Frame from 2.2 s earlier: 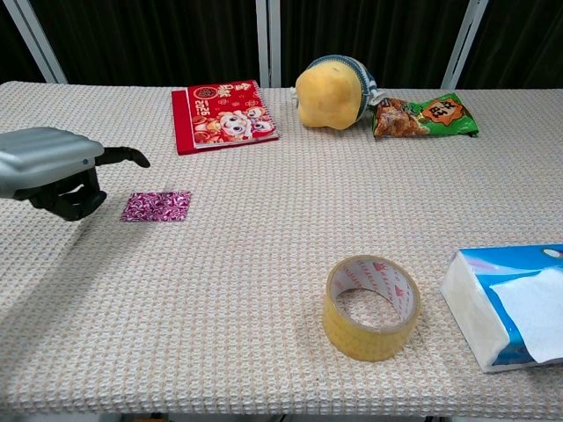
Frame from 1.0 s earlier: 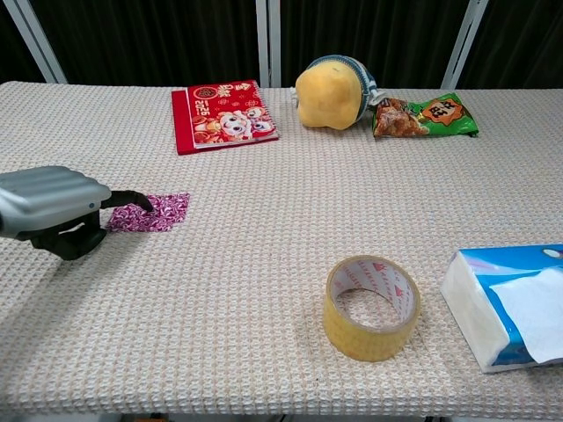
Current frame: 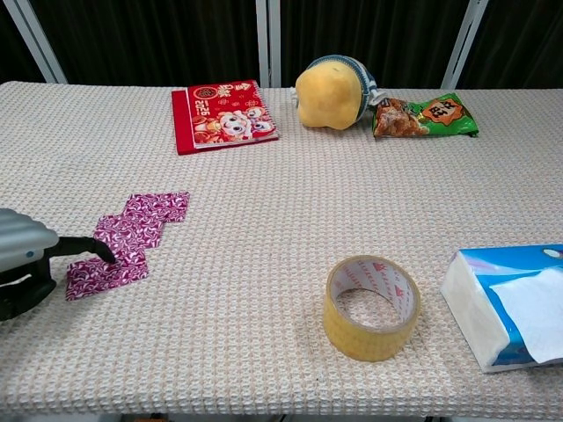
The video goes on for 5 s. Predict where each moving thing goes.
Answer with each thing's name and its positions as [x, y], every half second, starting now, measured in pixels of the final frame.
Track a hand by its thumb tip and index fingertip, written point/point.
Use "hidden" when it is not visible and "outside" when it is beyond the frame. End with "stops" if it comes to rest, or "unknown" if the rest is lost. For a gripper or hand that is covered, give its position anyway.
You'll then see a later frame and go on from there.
purple patterned playing card: [128, 232] [128, 232] [128, 232] [84, 221] [47, 214] [40, 215] stops
purple patterned playing card: [156, 207] [156, 207] [156, 207] [150, 203] [153, 207] [153, 207] [153, 207] [153, 207] [153, 207] [150, 206] [124, 205]
left robot hand: [53, 283]/[114, 261] [62, 241]/[113, 230] [96, 240]/[144, 224] [60, 234]/[108, 218] [23, 224]/[70, 200] [59, 194]/[80, 157] [121, 196]/[116, 153] [146, 221]/[140, 178] [146, 227]/[144, 189] [141, 224]/[147, 190] [113, 222]/[126, 186]

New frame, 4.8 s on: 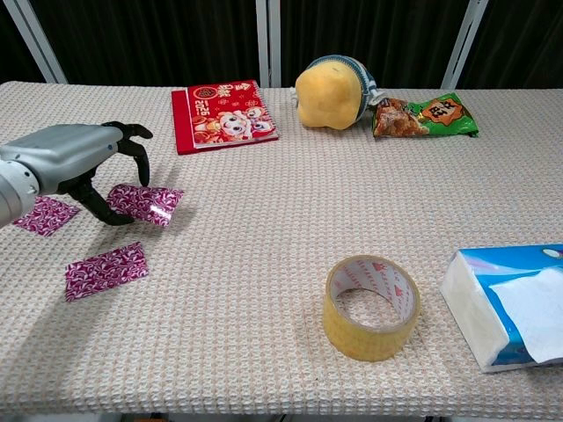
purple patterned playing card: [143, 204] [97, 214] [74, 239] [89, 254] [96, 260] [99, 266] [107, 271] stops
left robot hand: [132, 220]/[145, 186] [89, 234]/[97, 196] [69, 263]/[69, 224] [89, 276]/[78, 243] [96, 282]/[84, 251] [97, 288]/[84, 258] [103, 288]/[94, 256] [98, 268]/[91, 233] [36, 230]/[48, 185] [6, 229]/[43, 178] [12, 228]/[67, 181]

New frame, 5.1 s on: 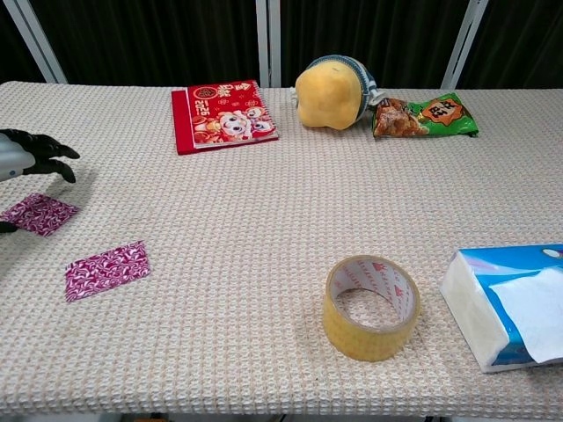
purple patterned playing card: [40, 215] [40, 215] [40, 215] [46, 210] [47, 198] [57, 210] [98, 253] [104, 255] [110, 256] [112, 264] [115, 271]
left robot hand: [15, 228]/[73, 182] [10, 234]/[69, 191] [15, 231]/[62, 196] [26, 224]/[61, 192] [28, 215]/[58, 180] [36, 232]/[61, 194] [76, 277]/[99, 237] [95, 279]/[98, 244] [107, 279]/[102, 245] [110, 284]/[104, 252] [118, 282]/[107, 252]

